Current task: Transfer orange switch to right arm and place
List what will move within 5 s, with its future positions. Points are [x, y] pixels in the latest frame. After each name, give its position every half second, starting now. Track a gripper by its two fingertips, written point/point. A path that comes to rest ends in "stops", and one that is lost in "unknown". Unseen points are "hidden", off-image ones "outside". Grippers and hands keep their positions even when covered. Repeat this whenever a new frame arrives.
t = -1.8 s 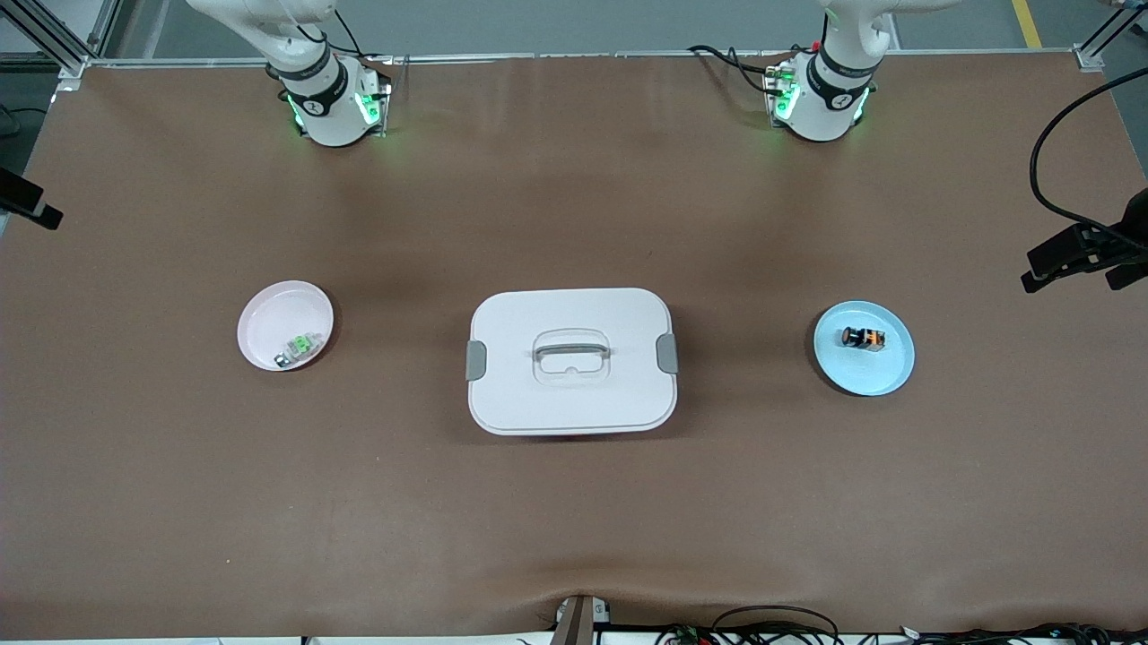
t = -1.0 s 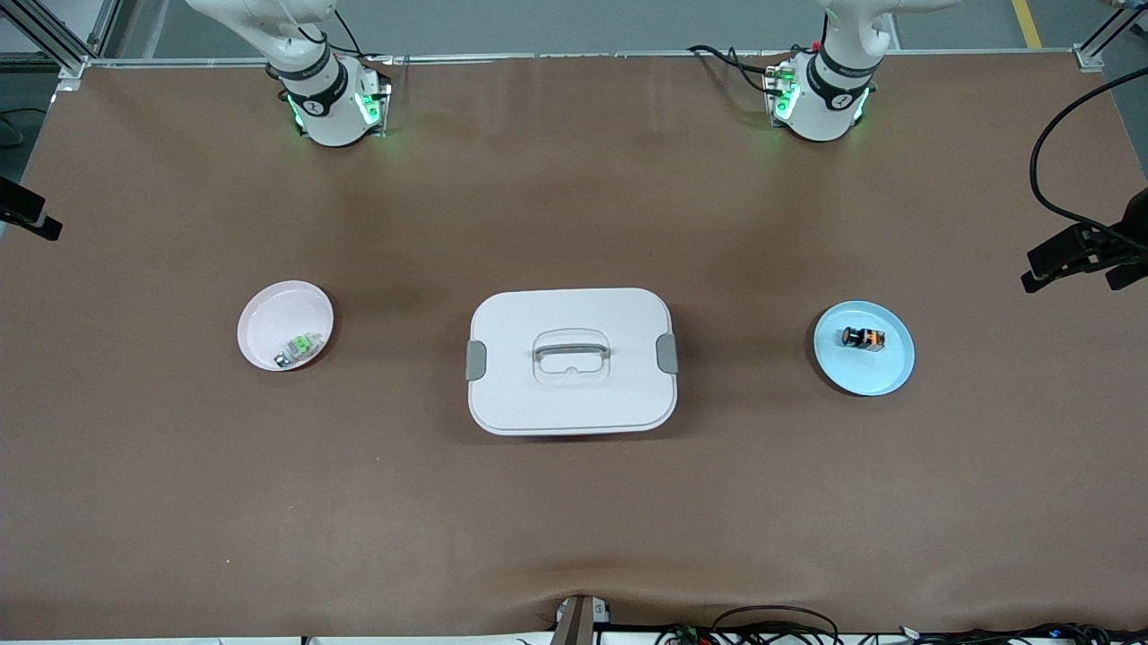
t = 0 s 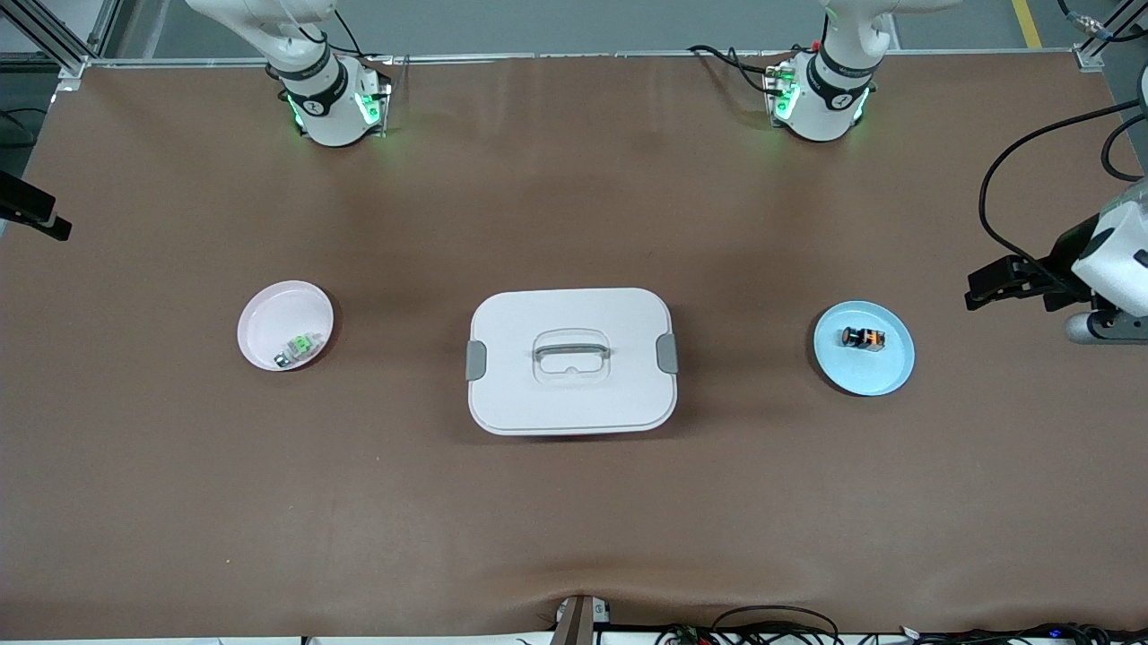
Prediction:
robot's left gripper: [972, 303]/[1044, 304] [952, 314]/[1020, 315] [930, 325]/[994, 325] [915, 336]/[976, 336] [896, 339]/[955, 341] [884, 339]/[940, 340] [877, 335]/[932, 336] [869, 334]/[923, 335] [860, 333]/[911, 335] stops
robot's right gripper: outside/[65, 232] [5, 221]/[85, 217] [7, 220]/[86, 216] [8, 215]/[95, 213] outside/[78, 207] outside/[78, 201] [2, 194]/[82, 197] outside/[56, 198] outside/[38, 191] outside/[41, 184] outside/[44, 181]

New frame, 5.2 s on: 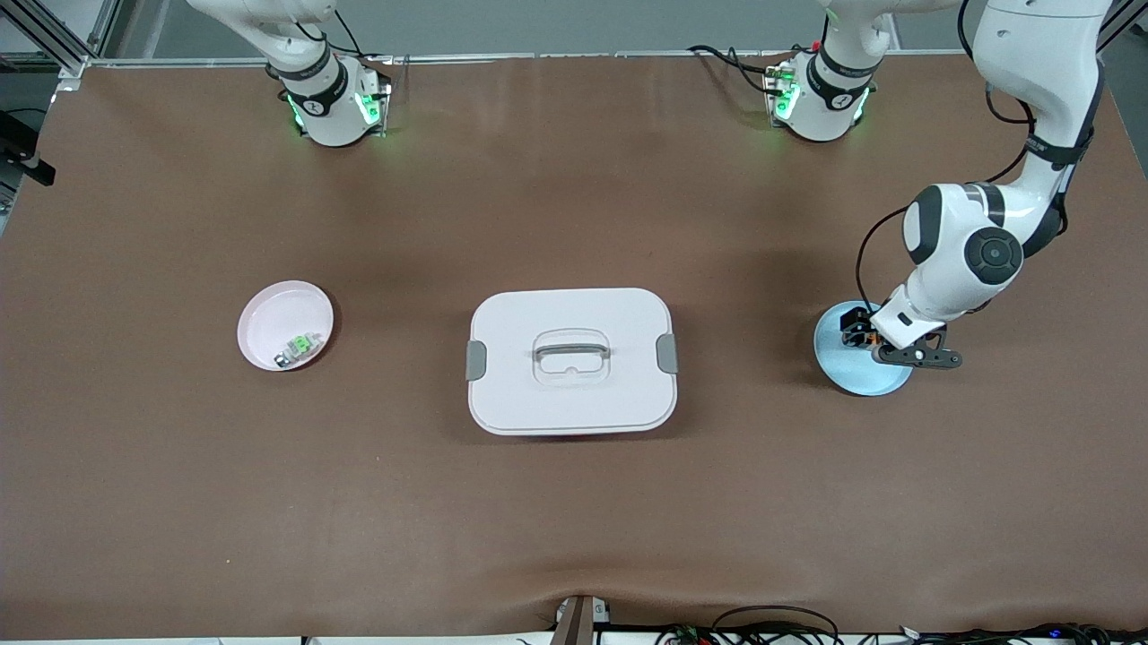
orange and black switch: [863, 337] [863, 337] [863, 337] [863, 337] [862, 337] [863, 337] [868, 332] [873, 325] [887, 312] hidden hidden
robot's left gripper: [851, 335]/[899, 339] [843, 337]/[890, 341] [843, 339]/[890, 343] [841, 338]/[888, 342] [846, 339]/[881, 343] [850, 343]/[885, 346] [856, 337]/[893, 338] [861, 329]/[901, 324] [877, 314]/[918, 307] [890, 295]/[928, 283] [876, 266]/[912, 254]
robot's right gripper: outside/[49, 178] outside/[57, 175] [7, 194]/[89, 188] [14, 218]/[96, 213] [8, 227]/[91, 222] [2, 219]/[79, 221] [17, 216]/[90, 220] stops

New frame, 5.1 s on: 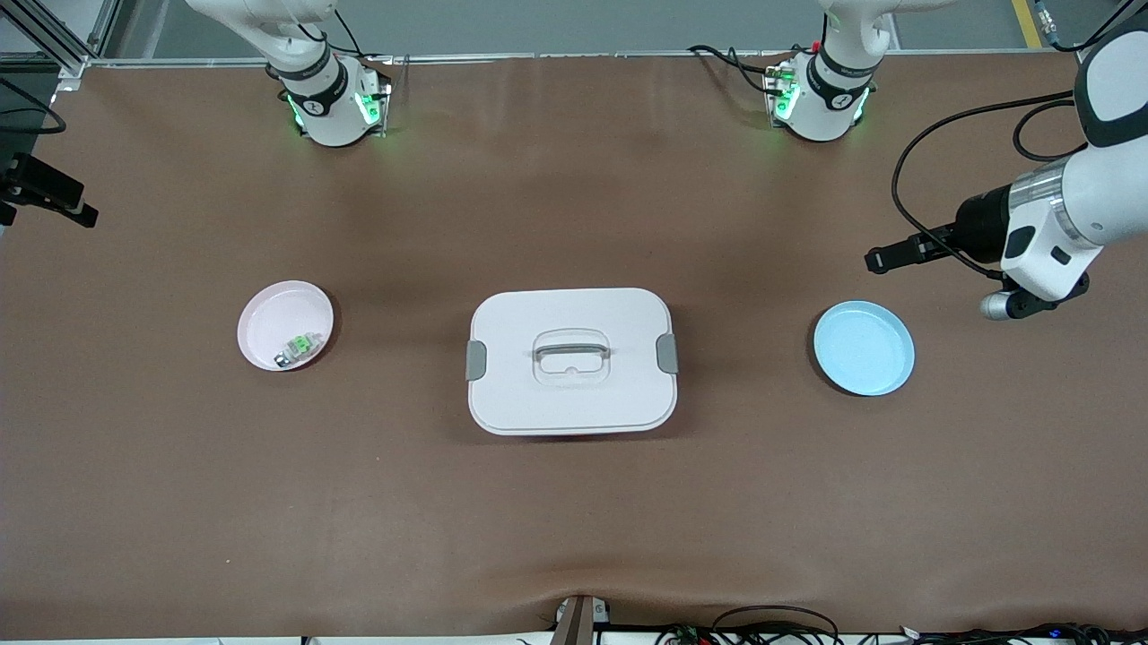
orange and black switch: hidden hidden [785, 218] [736, 208] [690, 197] [636, 179] [582, 154] [534, 156] [506, 161] [485, 163] [480, 161]
robot's left gripper: [870, 263]/[906, 251] [822, 245]/[854, 227] [764, 233]/[795, 209] [718, 235]/[741, 204] [674, 234]/[691, 197] [623, 217]/[634, 175] [568, 187]/[577, 142] [522, 192]/[529, 145] [499, 200]/[506, 154] [474, 197]/[482, 153] [469, 195]/[476, 152]
robot's right gripper: [15, 218]/[91, 219] [1, 217]/[79, 220] outside/[69, 224] outside/[53, 223] [14, 207]/[75, 202] [83, 178]/[117, 155] [173, 158]/[206, 136] [274, 163]/[303, 140] [346, 143]/[379, 118] [381, 144]/[417, 120] [415, 157]/[453, 135]

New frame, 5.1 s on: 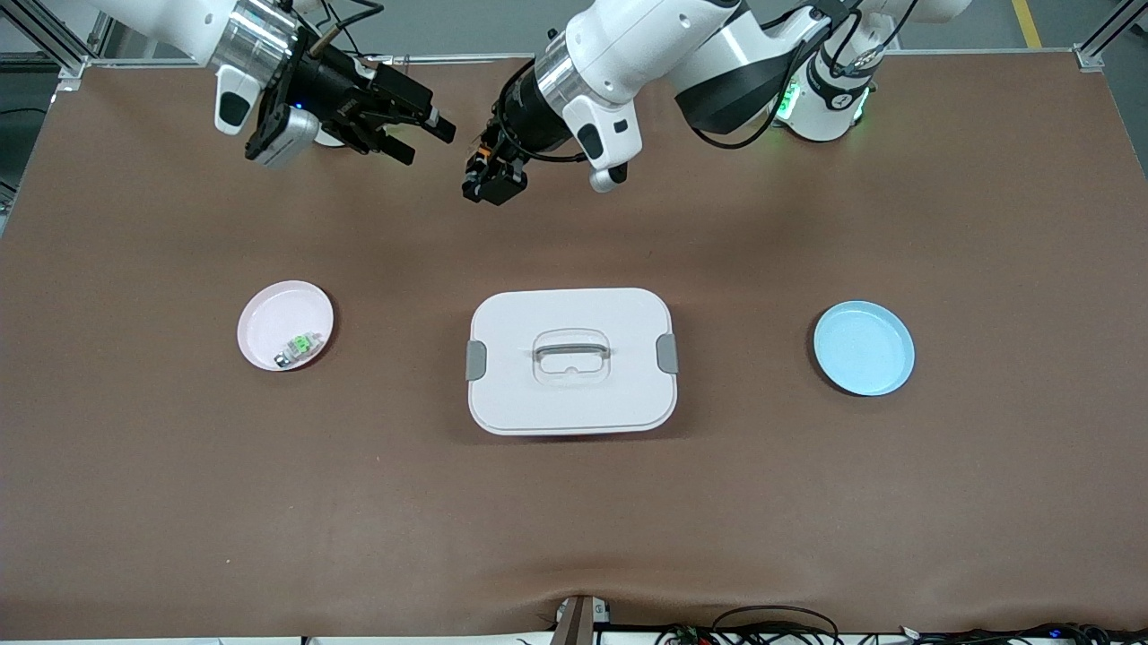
robot's right gripper: [415, 157]/[453, 136] [431, 163]/[470, 143] [451, 172]/[490, 154] [453, 172]/[493, 153] [458, 173]/[498, 156] [466, 177]/[507, 160] [477, 176]/[505, 167] stops

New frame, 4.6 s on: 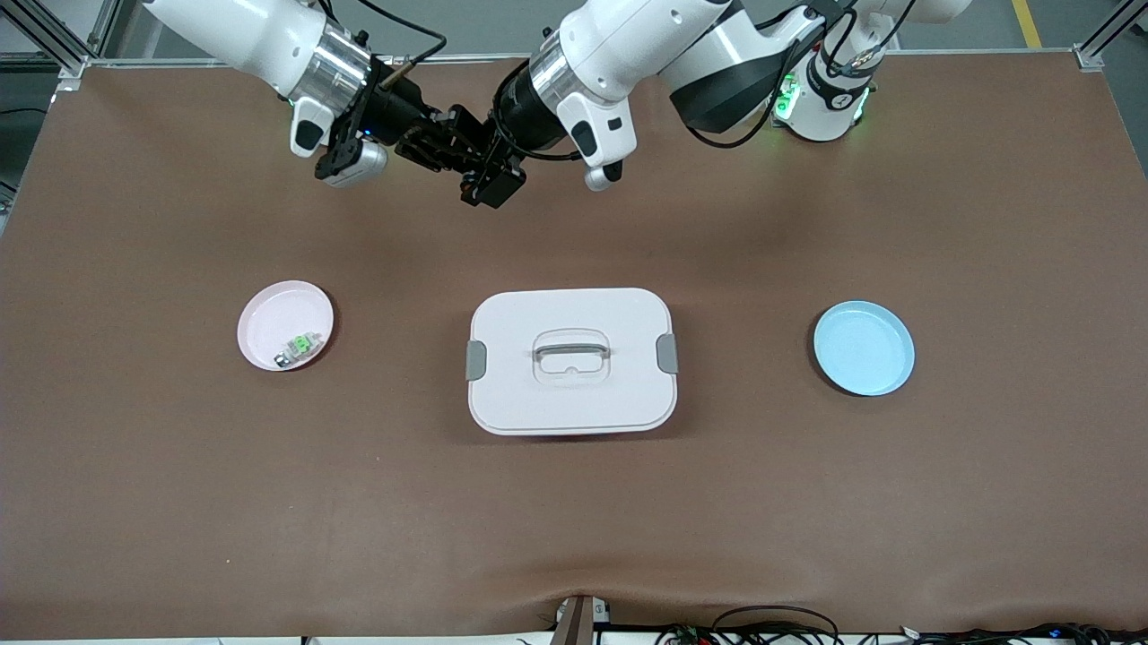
orange and black switch: [470, 156] [463, 169] [432, 188] [402, 208] [357, 222] [323, 234] [298, 246] [278, 255] [262, 262] [247, 269] [253, 278]
robot's left gripper: [467, 199]/[477, 142] [466, 198]/[476, 142] [471, 207]/[482, 152] [476, 212]/[487, 157] [493, 209]/[506, 157] [514, 195]/[543, 155] [535, 184]/[581, 156] [599, 176]/[658, 160] [703, 154]/[774, 156] [872, 177]/[944, 179] [967, 238]/[1031, 234]
robot's right gripper: [485, 176]/[505, 169] [475, 183]/[496, 174] [435, 184]/[457, 177] [399, 205]/[422, 193] [349, 225]/[370, 208] [314, 235]/[333, 215] [281, 257]/[295, 234] [259, 270]/[269, 247] [252, 269]/[259, 246] [245, 280]/[247, 259] [249, 287]/[252, 267]

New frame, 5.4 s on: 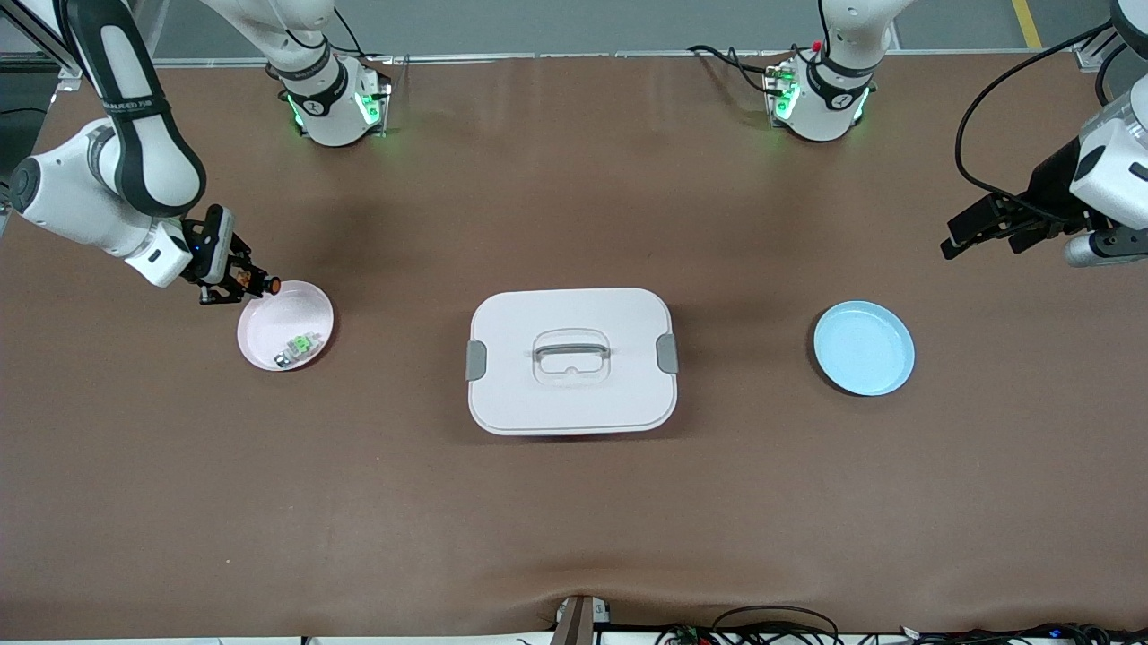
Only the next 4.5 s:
orange and black switch: [262, 285] [267, 294] [277, 300] [286, 305] stops
robot's left gripper: [948, 253]/[1011, 247] [994, 251]/[1058, 245] [995, 250]/[1058, 245] [1004, 243]/[1066, 240] [1016, 242]/[1080, 239] [1042, 261]/[1113, 257] [1034, 279]/[1110, 277] [1010, 273]/[1086, 274] [1010, 267]/[1086, 267] [1002, 265]/[1078, 267]
robot's right gripper: [257, 295]/[261, 275] [262, 303]/[266, 284] [278, 313]/[283, 294] [282, 316]/[287, 297] [284, 317]/[289, 298] [284, 320]/[292, 296] [284, 329]/[298, 288] [295, 332]/[310, 290] [301, 326]/[318, 283] [241, 319]/[271, 280]

